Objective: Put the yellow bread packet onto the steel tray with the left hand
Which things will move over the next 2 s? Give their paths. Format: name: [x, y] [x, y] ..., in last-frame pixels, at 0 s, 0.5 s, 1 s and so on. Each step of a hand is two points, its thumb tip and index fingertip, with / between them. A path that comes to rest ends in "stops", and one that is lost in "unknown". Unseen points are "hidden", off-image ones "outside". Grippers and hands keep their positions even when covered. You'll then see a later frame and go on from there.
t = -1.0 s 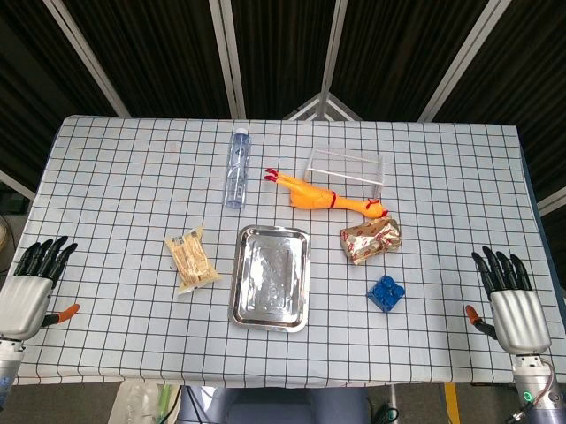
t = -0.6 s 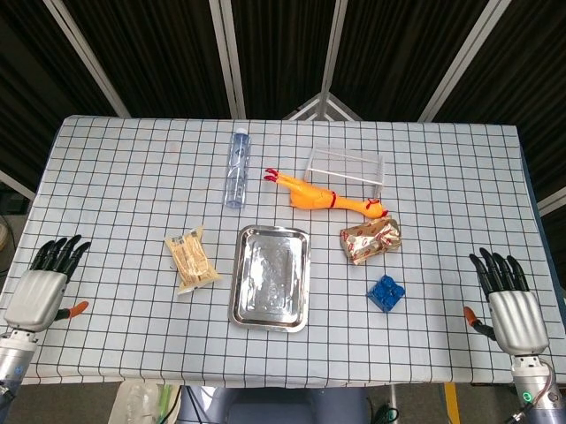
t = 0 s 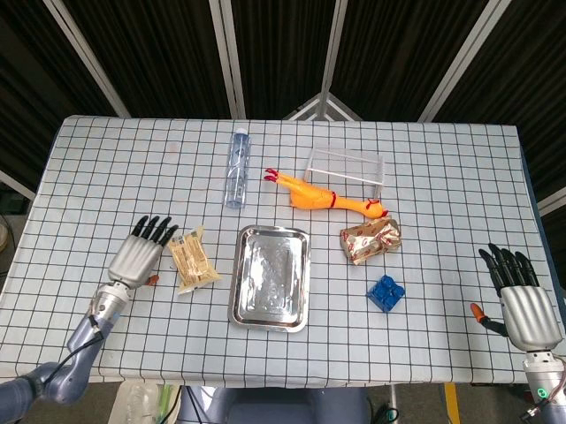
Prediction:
yellow bread packet: [192, 261] [197, 256] [202, 259] [255, 264] [277, 266]
left robot hand: [157, 277]/[177, 226] [199, 262]/[217, 224] [205, 269]/[218, 238] [257, 275]/[274, 240] [277, 290]/[306, 248]
right robot hand: [472, 305]/[480, 250] [481, 302]/[492, 246] [480, 304]/[492, 248] [487, 305]/[499, 249] [491, 306]/[504, 250]

